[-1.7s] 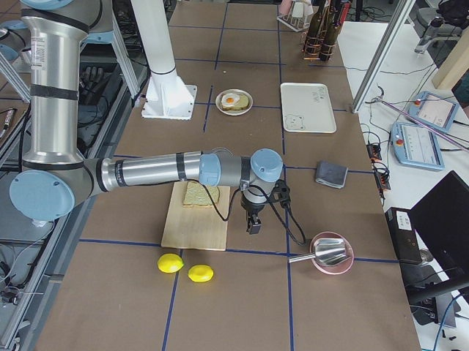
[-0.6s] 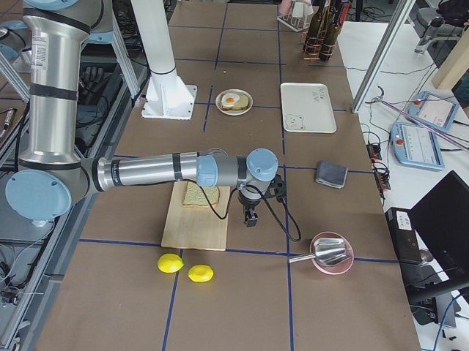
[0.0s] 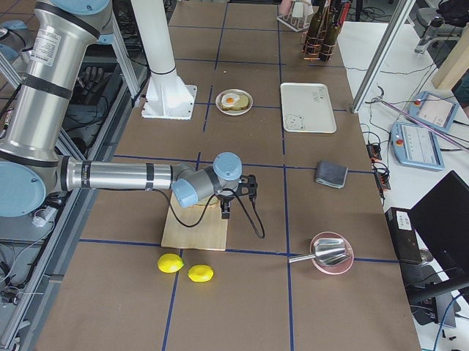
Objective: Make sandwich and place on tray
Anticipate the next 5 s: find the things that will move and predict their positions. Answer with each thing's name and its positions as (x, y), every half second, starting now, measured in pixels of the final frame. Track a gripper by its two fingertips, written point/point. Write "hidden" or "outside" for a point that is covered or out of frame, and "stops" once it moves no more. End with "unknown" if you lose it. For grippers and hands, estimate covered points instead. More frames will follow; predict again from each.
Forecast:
plain bread slice: (202, 194) (202, 194) (202, 194) (202, 194) (202, 192) (202, 191) (204, 182) (208, 164) (218, 141) (227, 117) (235, 100)
robot's right gripper: (225, 192)/(226, 214) (213, 190)/(211, 209) (204, 195)/(201, 213) (201, 198)/(199, 209) (201, 199)/(200, 203) (201, 196)/(200, 200) (199, 195)/(199, 197) (204, 170)/(204, 172) (230, 126)/(230, 128) (226, 100)/(226, 101) (229, 99)/(229, 100)

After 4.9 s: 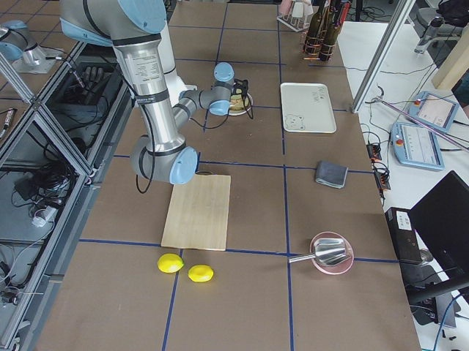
robot's left gripper: outside outside outside outside (261, 5)/(258, 7) (254, 43)/(255, 45) (239, 73)/(240, 76) (235, 84)/(235, 87) (232, 89)/(232, 91) (229, 91)/(229, 92) (229, 92)/(229, 93)
robot's right gripper: (227, 99)/(227, 100) (231, 101)/(231, 102) (233, 101)/(233, 102) (234, 98)/(233, 104) (239, 92)/(237, 107) (259, 100)/(254, 117) (264, 109)/(260, 127) stops

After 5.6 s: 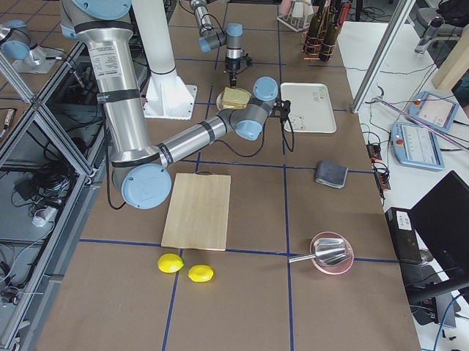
plain bread slice: (236, 96) (265, 90) (291, 86) (310, 88) (308, 93) (304, 99) stops
round white plate: (235, 102) (264, 96) (290, 92) (311, 95) (308, 100) (304, 105) stops
bread slice with fried egg: (235, 101) (264, 95) (290, 91) (310, 93) (307, 99) (303, 104) stops
robot's left gripper: (232, 91)/(232, 91) (248, 84)/(249, 84) (280, 84)/(281, 84) (295, 90)/(296, 90) (292, 96)/(293, 96) (287, 99)/(288, 99) (284, 98)/(289, 99) (276, 85)/(280, 85) (260, 61)/(263, 61) (261, 29)/(260, 31) (265, 0)/(262, 4)
robot's right gripper: (263, 110)/(258, 128) (260, 108)/(256, 127) (257, 108)/(253, 127) (256, 108)/(252, 127) (256, 108)/(251, 127) (256, 109)/(251, 128) (256, 108)/(251, 127) (259, 110)/(254, 129) (267, 130)/(260, 151) (261, 169)/(258, 191) (257, 189)/(258, 214)

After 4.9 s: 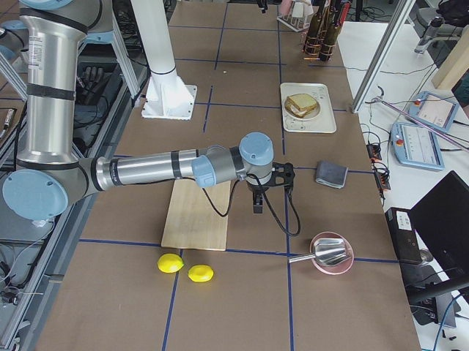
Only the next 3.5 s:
robot's left gripper: (265, 7)/(263, 10) outside outside outside outside outside stops
robot's right gripper: (259, 185)/(259, 209) (249, 201)/(253, 226) (246, 204)/(250, 229) (246, 205)/(250, 229) (245, 205)/(249, 229) (246, 208)/(250, 232) stops

